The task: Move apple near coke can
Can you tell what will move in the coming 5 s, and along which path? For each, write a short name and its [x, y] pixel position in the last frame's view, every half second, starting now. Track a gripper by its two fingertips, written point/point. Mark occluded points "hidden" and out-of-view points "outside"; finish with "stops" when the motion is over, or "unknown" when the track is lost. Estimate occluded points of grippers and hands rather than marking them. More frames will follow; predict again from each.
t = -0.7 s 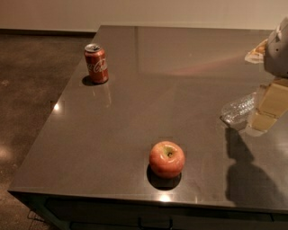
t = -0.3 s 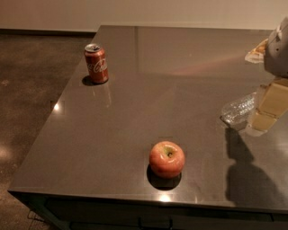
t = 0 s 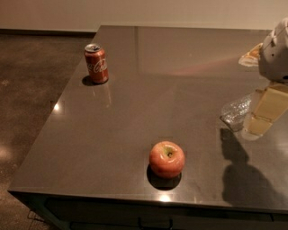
red apple: [167, 159] [167, 159] [167, 159] [167, 159] [167, 159] [167, 159] [167, 159] [167, 160] [168, 156] [166, 144] [154, 127]
robot gripper: [240, 62]/[248, 137] [224, 76]/[237, 155] [208, 90]/[224, 170] [193, 103]/[210, 185] [177, 116]/[196, 199] [170, 121]/[184, 205] [164, 128]/[173, 203] [160, 137]/[163, 190] [160, 137]/[161, 177] [160, 126]/[158, 163] [152, 110]/[144, 146]

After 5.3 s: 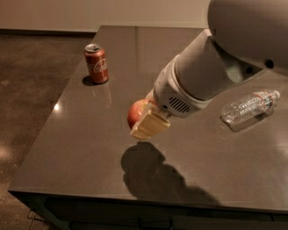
red apple: [144, 117] [141, 113] [137, 109] [129, 97] [124, 84] [122, 80] [121, 75] [120, 75] stops
robot gripper: [145, 100]/[133, 135] [142, 97]/[130, 131] [139, 93]/[126, 127] [131, 81]/[118, 112] [125, 70]/[115, 97] [123, 67]/[114, 93] [121, 64]/[113, 88] [120, 64]/[112, 87] [117, 65]/[110, 88] [117, 63]/[108, 92] [118, 61]/[107, 96]

